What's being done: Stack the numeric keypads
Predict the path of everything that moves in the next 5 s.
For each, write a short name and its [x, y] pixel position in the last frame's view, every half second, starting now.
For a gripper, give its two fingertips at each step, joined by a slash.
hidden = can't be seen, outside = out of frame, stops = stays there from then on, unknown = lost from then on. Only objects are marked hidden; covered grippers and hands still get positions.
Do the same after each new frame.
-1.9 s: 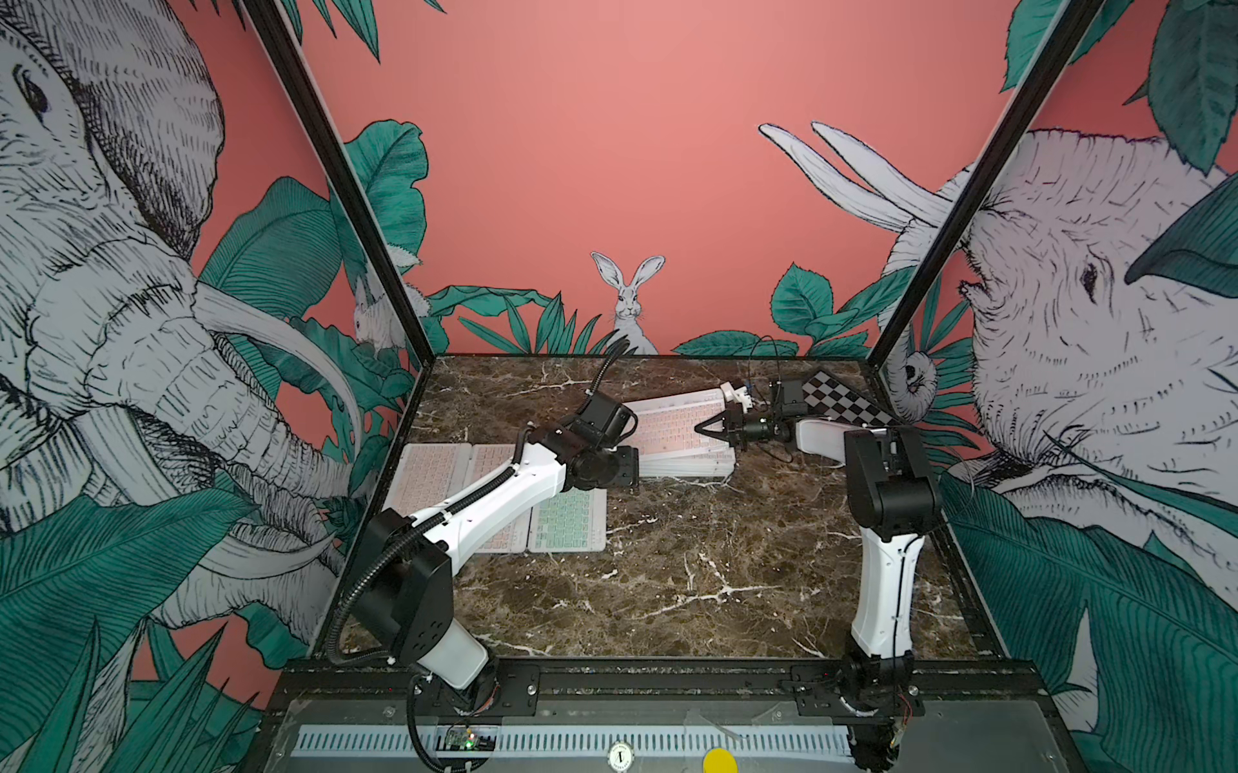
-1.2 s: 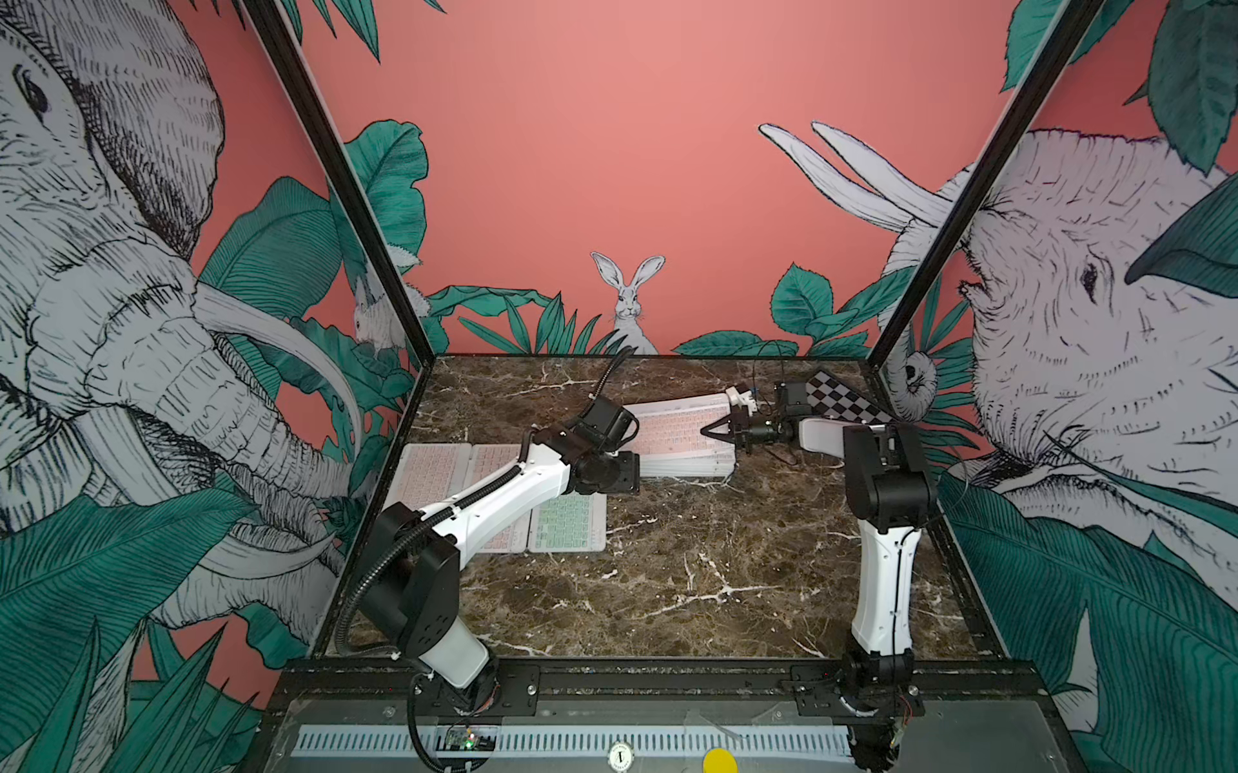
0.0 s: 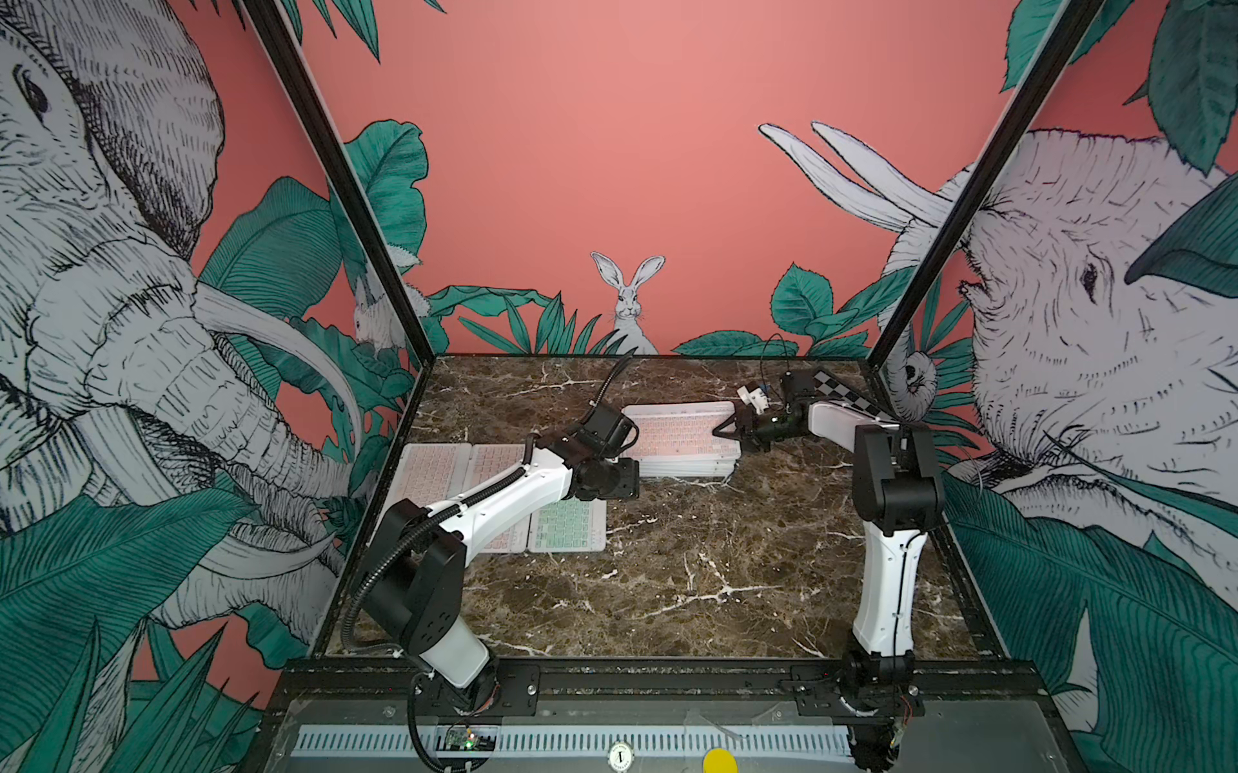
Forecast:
green keyboard: [569, 497] [569, 497] [569, 497] [569, 497] [569, 497] [569, 497] [569, 497] [569, 497] [575, 502] [592, 520] [620, 540]
robot's left gripper: [605, 487]/[636, 485] [604, 492]/[634, 490] [603, 494]/[634, 492] [604, 494]/[634, 492] [603, 494]/[633, 492] [598, 496]/[629, 495] [568, 511]/[600, 509] [567, 526]/[598, 528] [577, 531]/[606, 534] [618, 550]/[647, 556] [667, 547]/[695, 554]
robot's right gripper: [714, 432]/[721, 440] [719, 432]/[729, 439] [722, 432]/[734, 439] [728, 430]/[742, 436] [730, 431]/[746, 438] [717, 434]/[733, 440] [727, 440]/[744, 446] [723, 464]/[741, 469] [726, 467]/[743, 472] [731, 457]/[749, 461] [746, 448]/[764, 452]

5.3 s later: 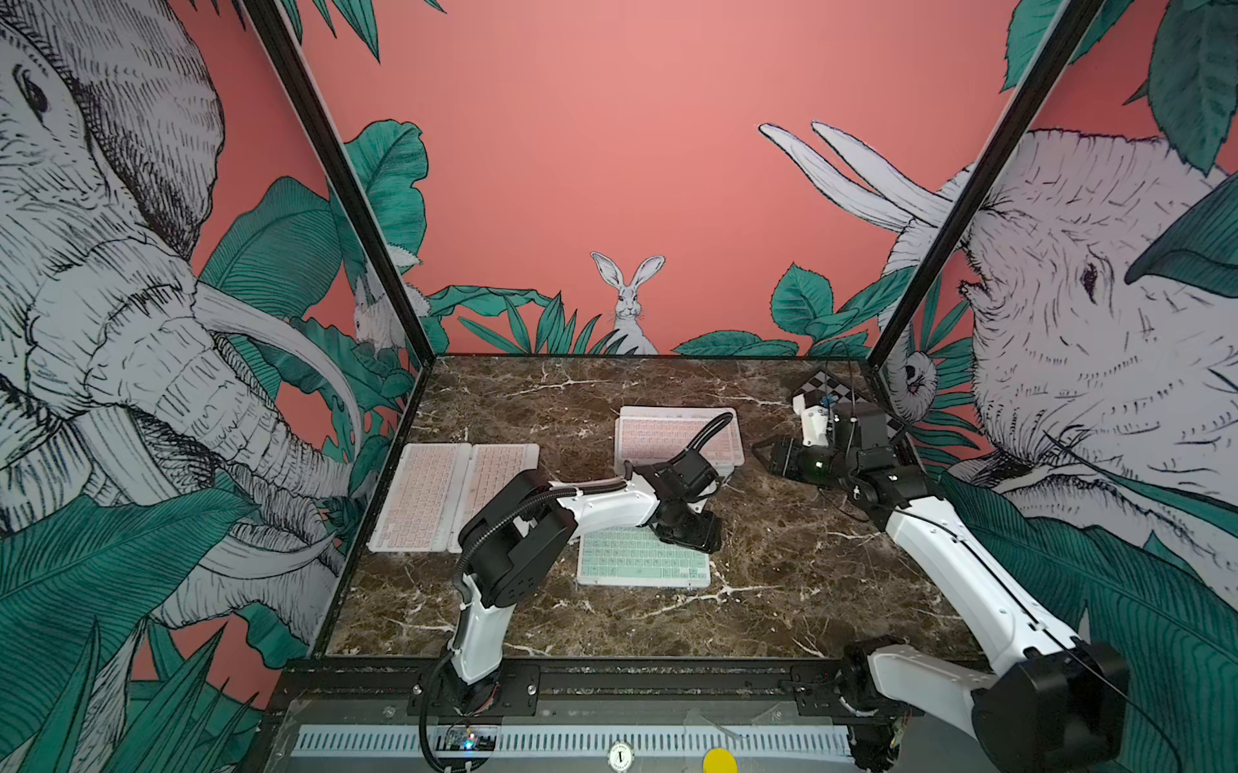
green keyboard: [644, 547] [651, 547] [652, 547] [652, 547] [652, 547] [654, 547] [663, 547] [665, 549] [665, 545] stops
robot's left gripper: [692, 542]/[720, 549] [699, 532]/[728, 539] [588, 515]/[618, 512] [573, 543]/[603, 540] [573, 550]/[602, 547] [590, 548]/[618, 546] [600, 546]/[628, 546] [602, 545]/[630, 545] [602, 545]/[630, 545] [602, 546]/[630, 546] [614, 538]/[641, 539]
robot's right gripper: [752, 449]/[771, 454] [757, 459]/[776, 465] [741, 489]/[761, 494] [717, 535]/[738, 538] [708, 543]/[729, 547] [708, 544]/[729, 548] [707, 543]/[727, 548] [708, 545]/[727, 553] [712, 534]/[729, 544] [713, 532]/[728, 543] [722, 542]/[741, 550]

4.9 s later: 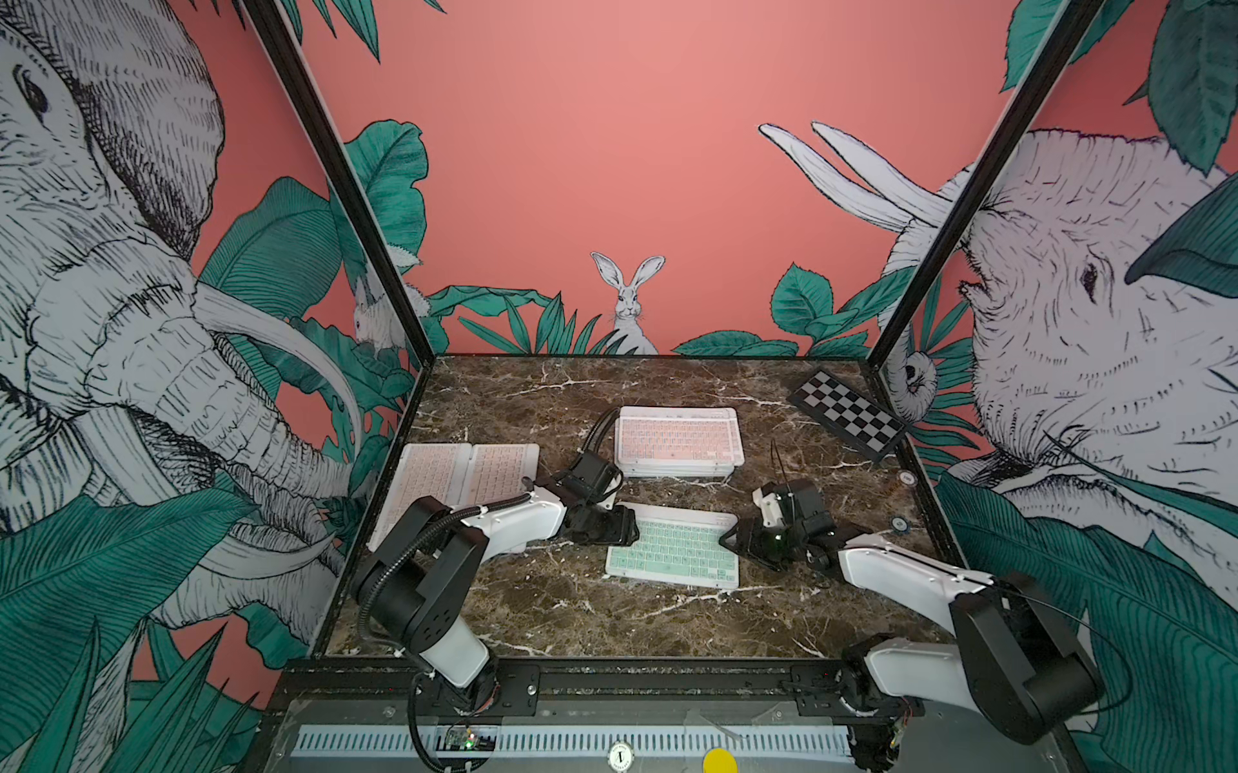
green keyboard: [673, 545] [681, 545] [681, 541] [679, 539] [687, 536] [694, 534] [694, 508] [683, 444] [678, 428] stops
robot's left gripper: [611, 539]/[638, 539] [617, 537]/[644, 537] [619, 538]/[646, 540] [618, 537]/[645, 540] [629, 539]/[655, 543] [630, 538]/[656, 541] [602, 502]/[633, 503] [582, 486]/[613, 484] [587, 484]/[618, 481] stops
robot's right gripper: [720, 542]/[738, 551] [733, 552]/[755, 558] [722, 544]/[742, 552] [727, 536]/[740, 548] [721, 534]/[730, 544] [725, 544]/[728, 547] [728, 516]/[729, 516] [719, 447]/[719, 448] [704, 429]/[704, 430] stops

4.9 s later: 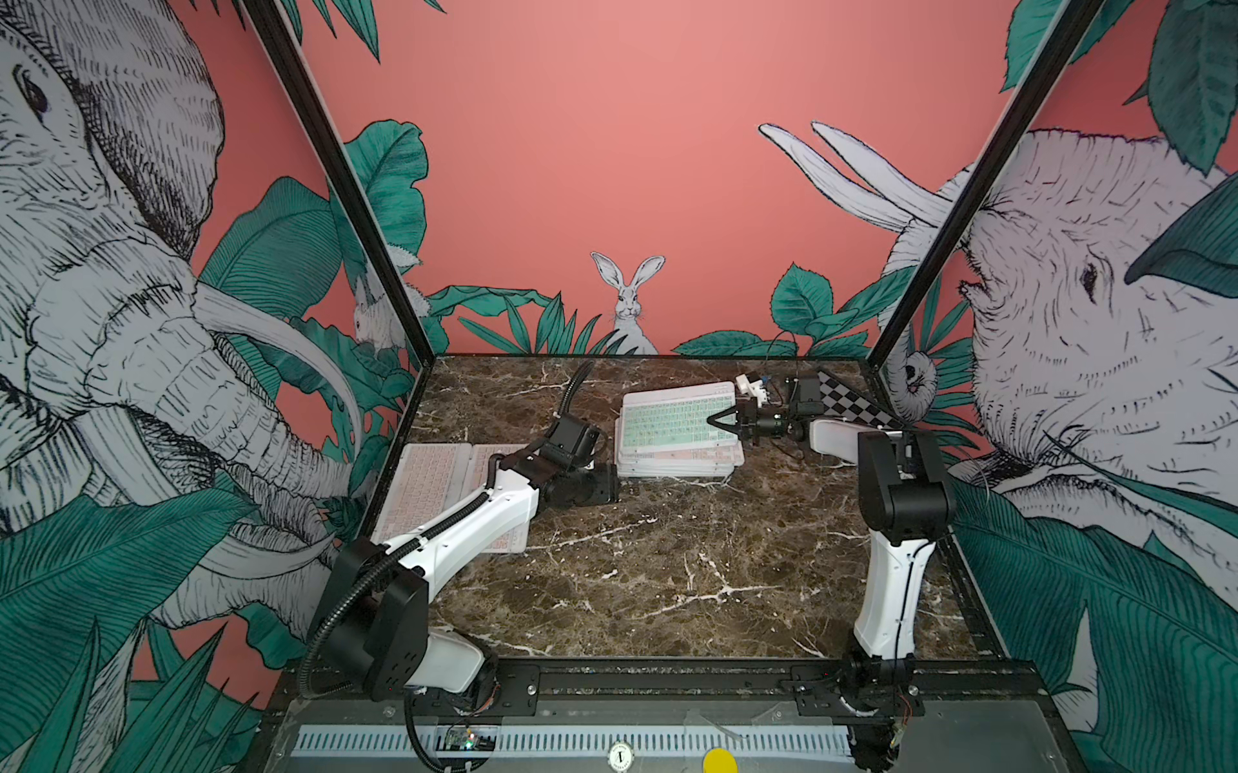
pink keyboard: [495, 497] [495, 497] [495, 497] [495, 497] [495, 497] [495, 497] [495, 497] [495, 497] [495, 497] [499, 499] [538, 507]
robot's left gripper: [590, 492]/[620, 488] [593, 494]/[622, 490] [593, 495]/[623, 491] [596, 496]/[625, 492] [598, 494]/[627, 491] [598, 496]/[627, 493] [544, 507]/[578, 503] [502, 512]/[535, 501] [503, 521]/[535, 513] [514, 527]/[545, 523] [556, 530]/[587, 530]
robot's right gripper: [708, 420]/[708, 421] [706, 424]/[706, 425] [708, 427]/[708, 428] [710, 430]/[714, 439] [718, 430]/[726, 439] [726, 429]/[737, 436] [740, 431]/[753, 437] [709, 449]/[723, 452] stops

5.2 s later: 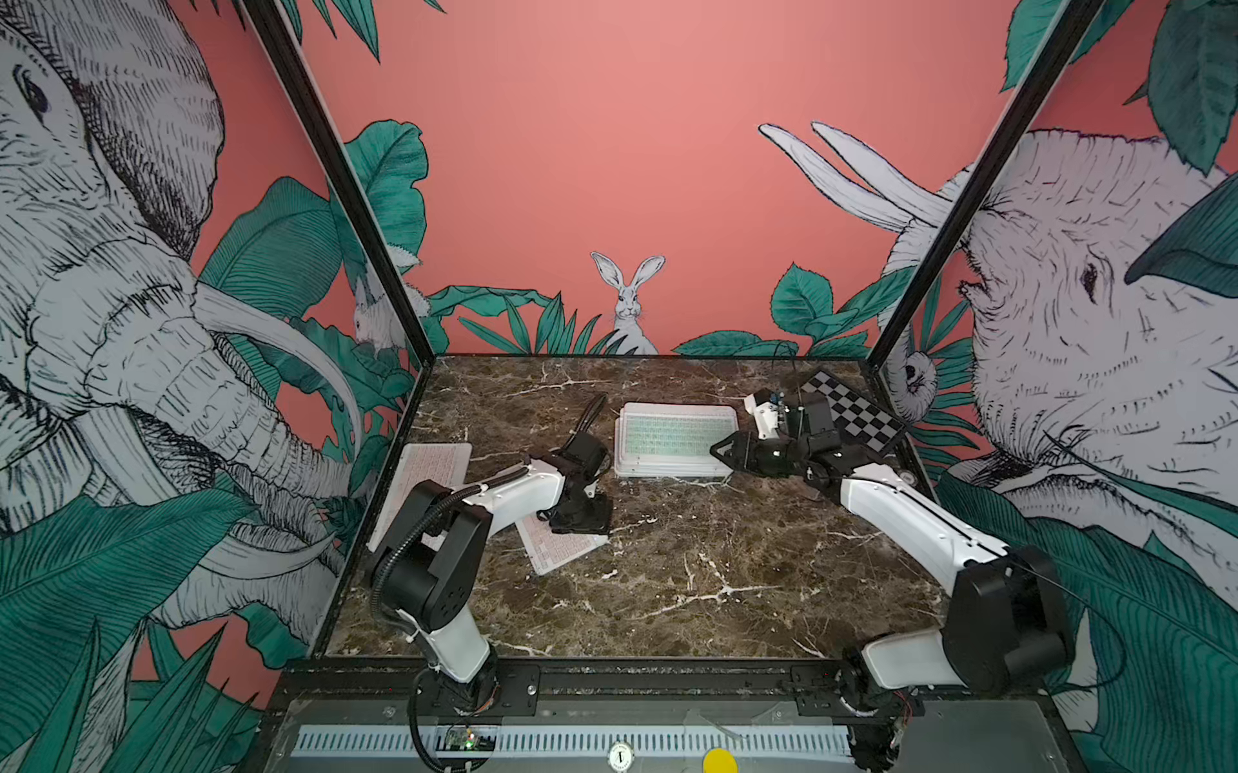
pink keyboard: [553, 510] [598, 520] [631, 526] [640, 526] [640, 526] [640, 526] [659, 527] [670, 528] stops
robot's left gripper: [580, 531]/[610, 532] [626, 536]/[655, 533] [677, 523]/[704, 518] [648, 490]/[674, 482] [563, 503]/[591, 494] [573, 510]/[601, 504] [601, 522]/[630, 519] [609, 527]/[638, 526] stops
robot's right gripper: [711, 450]/[724, 455] [723, 453]/[737, 456] [734, 456]/[747, 460] [753, 463]/[767, 468] [740, 495]/[756, 499] [739, 503]/[756, 508] [736, 514]/[755, 519] [729, 529]/[748, 534] stops

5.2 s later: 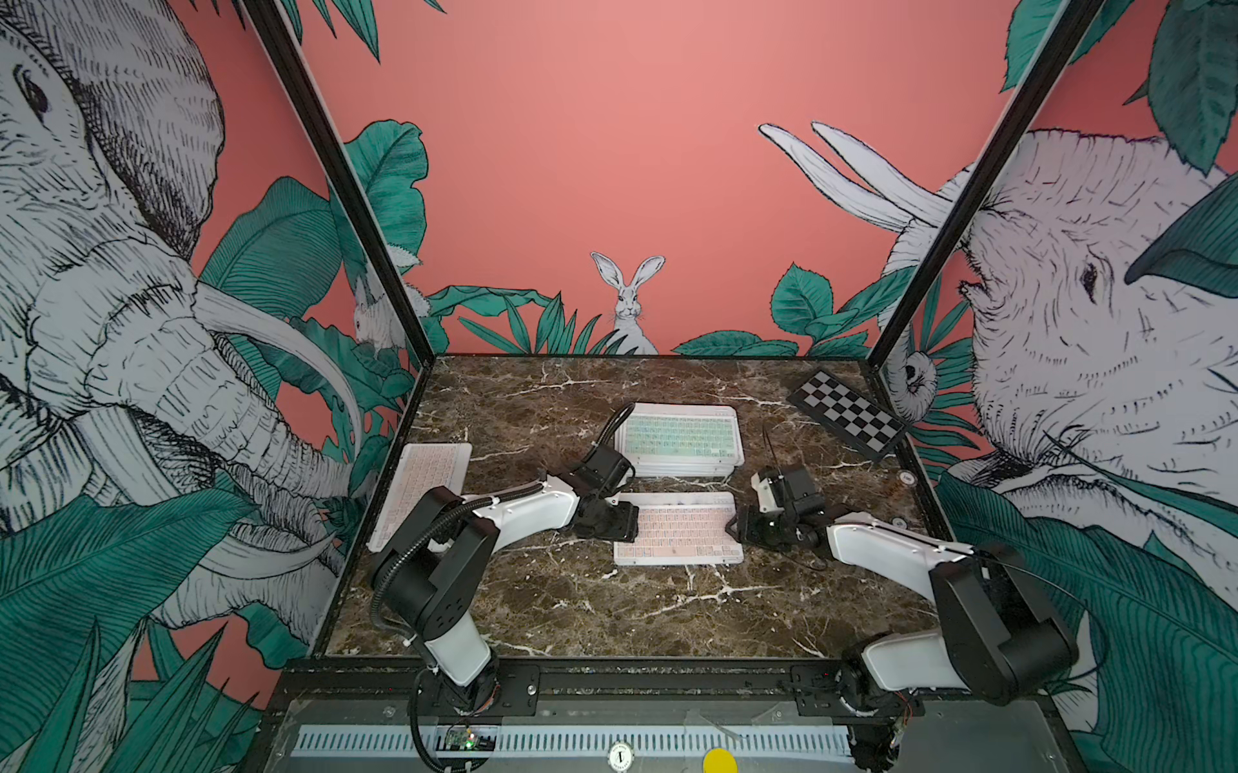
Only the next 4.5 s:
pink keyboard: [677, 528] [677, 528] [679, 528] [675, 524] [675, 526] [677, 525] [685, 524] [690, 524] [696, 520] [700, 516]
robot's left gripper: [607, 532]/[637, 534] [614, 534]/[644, 537] [617, 534]/[647, 537] [614, 533]/[644, 536] [614, 533]/[645, 537] [614, 533]/[645, 537] [624, 532]/[654, 537] [629, 531]/[658, 536] [629, 529]/[659, 535] [601, 489]/[635, 493]
robot's right gripper: [727, 529]/[745, 534] [720, 526]/[738, 532] [725, 529]/[745, 533] [717, 519]/[734, 524] [723, 519]/[736, 528] [726, 518]/[738, 527] [724, 520]/[734, 529] [726, 528]/[735, 535] [729, 527]/[730, 528] [731, 503]/[732, 503]

